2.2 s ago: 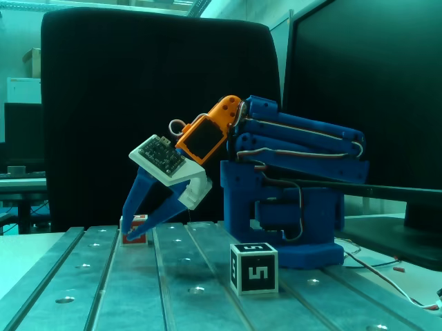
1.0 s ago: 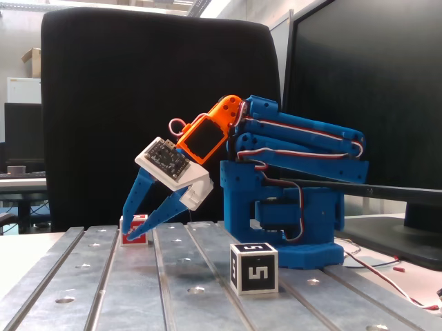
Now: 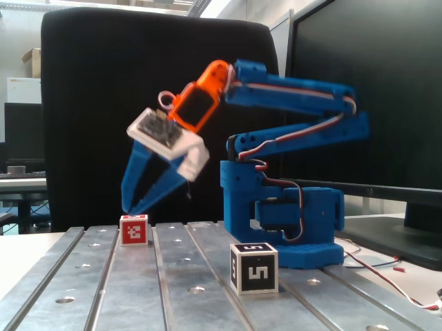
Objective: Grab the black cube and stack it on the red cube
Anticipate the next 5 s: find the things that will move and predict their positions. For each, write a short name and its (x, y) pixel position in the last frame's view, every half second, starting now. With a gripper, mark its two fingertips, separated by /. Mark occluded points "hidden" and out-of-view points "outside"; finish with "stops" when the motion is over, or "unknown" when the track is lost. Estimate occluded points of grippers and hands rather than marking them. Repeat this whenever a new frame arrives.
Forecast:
gripper: (114, 202)/(114, 202) (89, 182)/(89, 182) (95, 190)/(95, 190) (151, 211)/(151, 211) (179, 221)/(179, 221) (204, 234)/(204, 234) (212, 241)/(212, 241) (214, 244)/(216, 236) (220, 244)/(222, 232) (229, 245)/(232, 229) (229, 249)/(232, 232)

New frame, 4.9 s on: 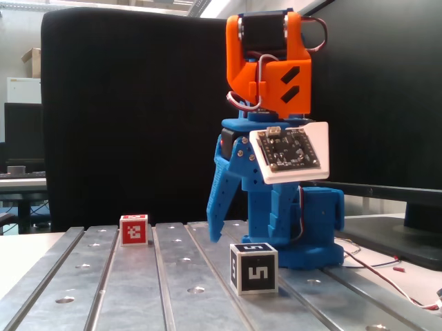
black cube with white marker: (254, 268) (254, 268) (254, 268) (254, 268) (254, 268) (255, 268) (255, 268) (258, 268) (250, 253) (206, 227) (141, 201)
gripper: (229, 249)/(232, 232) (226, 252)/(229, 238) (226, 252)/(229, 239) (226, 253)/(229, 239) (229, 258)/(231, 243) (230, 277)/(232, 260) (230, 284)/(232, 267) (230, 285)/(232, 271) (227, 279)/(229, 266) (183, 220)/(188, 215) (135, 207)/(141, 202)

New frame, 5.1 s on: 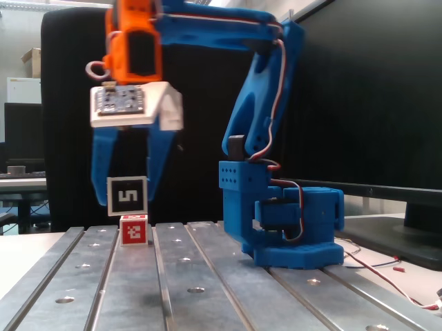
black cube with white marker: (128, 196) (101, 191) (115, 186) (124, 187) (128, 194) (130, 199) (132, 201) stops
gripper: (131, 207)/(136, 202) (110, 201)/(113, 197) (123, 195)/(123, 192) (123, 193)/(125, 190) (124, 200)/(126, 197) (130, 206)/(131, 203) (131, 208)/(132, 205) (129, 208)/(130, 205) (133, 209)/(133, 205) (127, 209)/(128, 204) (130, 212)/(131, 207)

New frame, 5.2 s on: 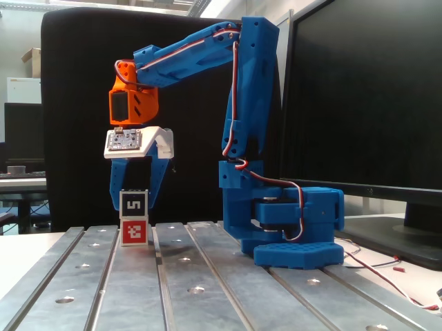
gripper: (132, 212)/(133, 208) (132, 212)/(133, 208) (133, 212)/(134, 206) (138, 203)/(138, 197) (137, 173)/(137, 171) (121, 168)/(121, 168) (83, 173)/(83, 173) (102, 202)/(102, 202) (123, 204)/(123, 204) (122, 216)/(122, 216) (123, 221)/(123, 221)

